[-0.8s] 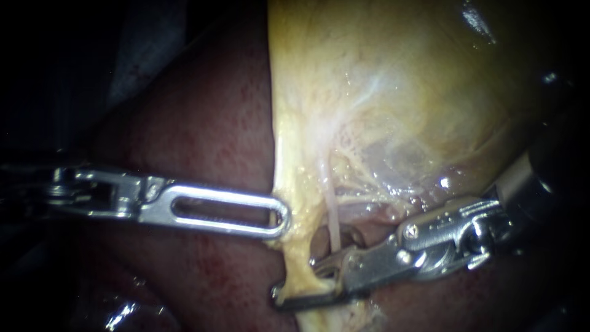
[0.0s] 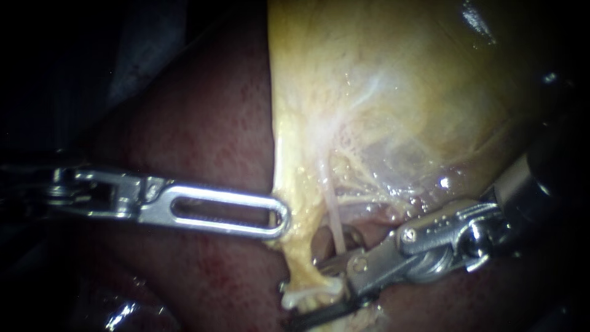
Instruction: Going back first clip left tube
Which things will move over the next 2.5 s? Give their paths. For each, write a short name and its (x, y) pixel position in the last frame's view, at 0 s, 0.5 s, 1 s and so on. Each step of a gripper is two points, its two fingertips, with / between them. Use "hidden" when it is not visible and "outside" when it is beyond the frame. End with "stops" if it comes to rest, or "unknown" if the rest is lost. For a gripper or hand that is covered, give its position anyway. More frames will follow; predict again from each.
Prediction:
thick yellowish tissue tube: (301, 255) (302, 252) (301, 254) (310, 251) (319, 248) (325, 246)
left gripper: (290, 218)/(284, 221) (290, 218)/(284, 221) (290, 218)/(284, 221) (302, 212)/(296, 216) (313, 207)/(308, 211) (322, 203)/(317, 207)
right gripper: (281, 287)/(289, 325) (296, 255)/(301, 313) (340, 229)/(349, 288) (360, 214)/(370, 275) (379, 200)/(392, 261) (395, 188)/(408, 251)

